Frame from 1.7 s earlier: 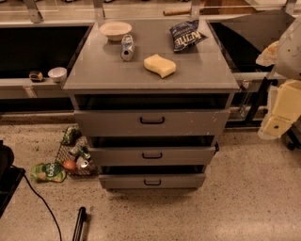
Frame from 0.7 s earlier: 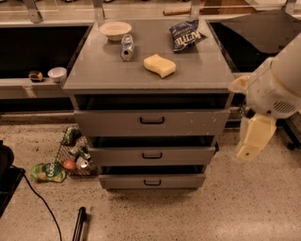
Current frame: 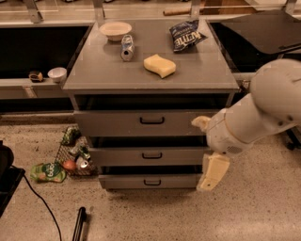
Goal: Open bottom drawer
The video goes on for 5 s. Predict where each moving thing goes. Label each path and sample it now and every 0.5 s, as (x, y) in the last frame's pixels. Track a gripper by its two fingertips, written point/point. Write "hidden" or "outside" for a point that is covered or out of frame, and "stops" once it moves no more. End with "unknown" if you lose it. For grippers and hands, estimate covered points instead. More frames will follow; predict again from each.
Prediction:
robot gripper with yellow fingers: (192, 123)/(199, 189) (186, 132)/(193, 196) (179, 141)/(186, 203) (172, 157)/(181, 214) (164, 168)/(173, 217) (163, 173)/(173, 222) (170, 173)/(179, 220) (178, 172)/(186, 215) (180, 171)/(188, 209) (180, 172)/(187, 209) (179, 174)/(186, 211)

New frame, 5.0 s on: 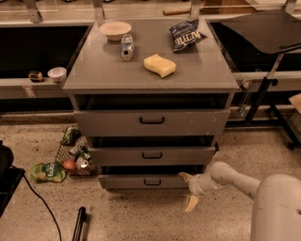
gray drawer with black handle: (152, 178) (152, 178) (152, 178) (152, 178) (152, 178) (152, 178) (152, 179) (152, 181) (152, 185) (152, 188) (152, 189)
robot gripper with yellow fingers: (179, 174)/(186, 211) (175, 175)/(184, 211) (173, 174)/(181, 209) (171, 172)/(179, 207) (170, 171)/(177, 205) (169, 171)/(175, 204) (168, 172)/(172, 201) (167, 177)/(169, 197) (167, 186)/(169, 197) (168, 193)/(169, 199) (167, 192)/(171, 204)

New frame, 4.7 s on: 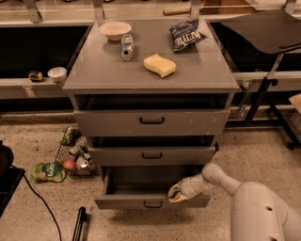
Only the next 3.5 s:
gray drawer with black handle: (152, 189) (152, 189) (152, 188) (152, 188) (152, 188) (152, 189) (152, 192) (152, 196)
robot gripper with yellow fingers: (168, 196)/(169, 200) (167, 190)/(172, 206) (165, 184)/(175, 211) (165, 181)/(178, 217) (167, 186)/(181, 223) (167, 192)/(175, 221) (167, 199)/(172, 220) (167, 208)/(170, 218)

